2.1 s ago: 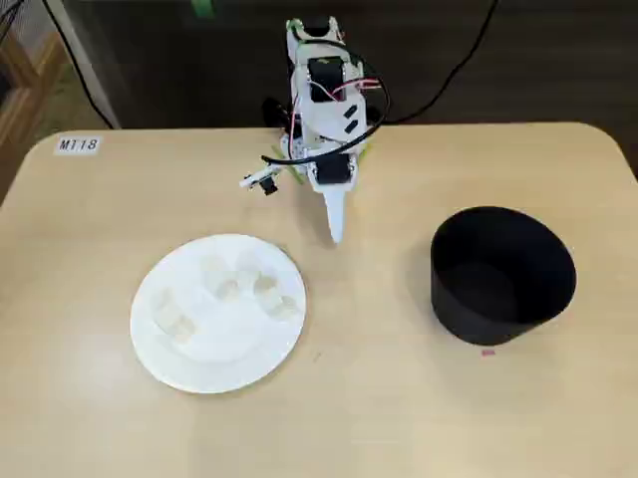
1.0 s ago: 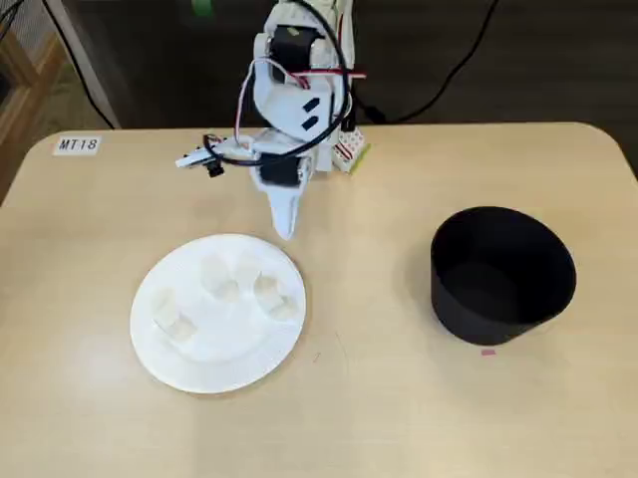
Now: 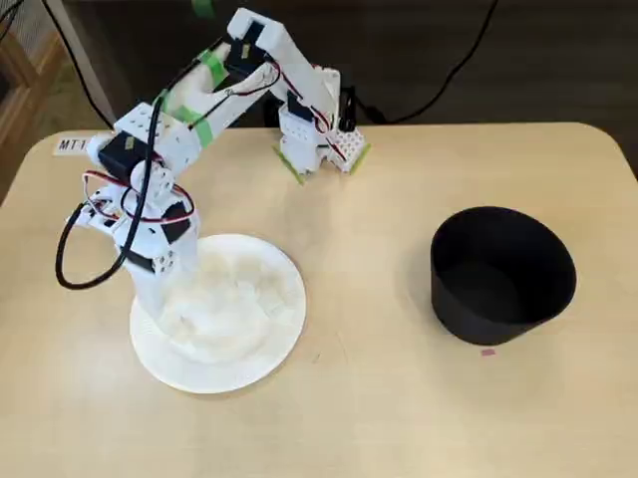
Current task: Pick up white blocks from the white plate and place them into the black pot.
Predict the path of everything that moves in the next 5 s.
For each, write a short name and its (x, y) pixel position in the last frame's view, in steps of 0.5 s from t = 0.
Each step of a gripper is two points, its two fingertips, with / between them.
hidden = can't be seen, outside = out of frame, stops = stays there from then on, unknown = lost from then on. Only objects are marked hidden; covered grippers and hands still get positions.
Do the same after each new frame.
white block: (166, 314) (165, 319) (182, 320) (353, 267) (510, 232) (492, 280) (477, 282) stops
white block: (215, 276) (215, 276) (215, 276) hidden (215, 276) (215, 276) (215, 276) (215, 276) (215, 276) (215, 276) (204, 286)
white gripper: (158, 318)/(190, 278) (150, 336)/(181, 303) (171, 336)/(193, 312) (356, 284)/(353, 263) (536, 239)/(503, 221) (530, 271)/(488, 248) (336, 224)/(328, 216) (240, 229)/(244, 225) (192, 269)/(228, 236) (192, 289)/(229, 258) (182, 302)/(218, 274)

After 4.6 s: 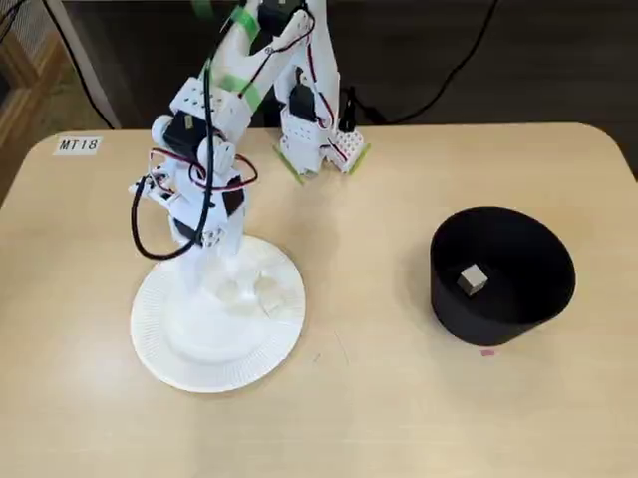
white block: (215, 276) (201, 289) (186, 302) (321, 276) (505, 237) (503, 266) (506, 281) stops
white gripper: (191, 293)/(229, 262) (180, 305)/(215, 277) (168, 316)/(201, 292) (318, 286)/(327, 267) (530, 244)/(497, 230) (521, 266)/(493, 252) (443, 259)/(426, 251) (289, 246)/(289, 241) (248, 263)/(265, 235) (235, 282)/(258, 245) (228, 300)/(254, 259)

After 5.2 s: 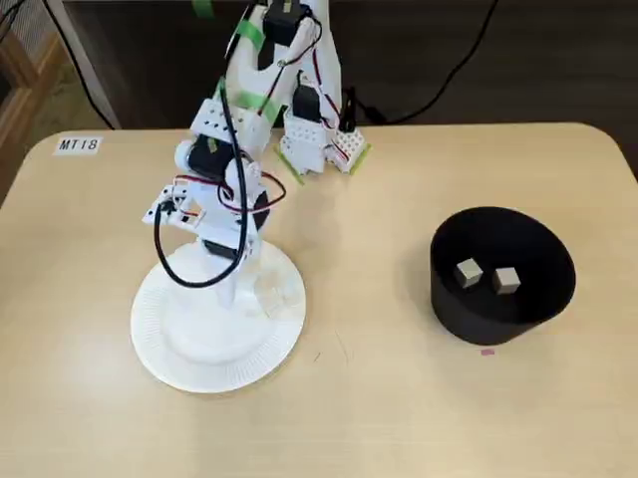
white block: (248, 274) (246, 278) (203, 286) (397, 254) (475, 259) (489, 281) (512, 301) stops
white block: (269, 298) (269, 298) (269, 298) (269, 298) (269, 298) (269, 298) (269, 298) (269, 298) (269, 298) (266, 301) (260, 306)
white gripper: (225, 307)/(252, 265) (235, 293)/(254, 269) (189, 302)/(215, 273) (392, 269)/(396, 247) (475, 273)/(469, 252) (426, 276)/(422, 261) (343, 264)/(342, 258) (301, 282)/(294, 269) (285, 307)/(270, 278) (280, 318)/(263, 286) (273, 318)/(257, 292)

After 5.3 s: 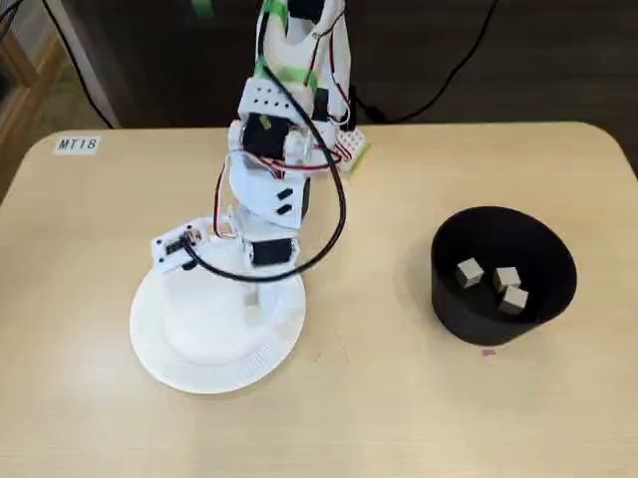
white block: (256, 310) (316, 271) (482, 245) (499, 290) (507, 316) stops
white gripper: (268, 318)/(254, 296) (327, 274)/(320, 257) (499, 244)/(474, 235) (529, 245)/(488, 244) (494, 230)/(462, 231) (390, 215)/(387, 210) (348, 231)/(347, 227) (338, 242)/(337, 238) (335, 250)/(334, 245) stops

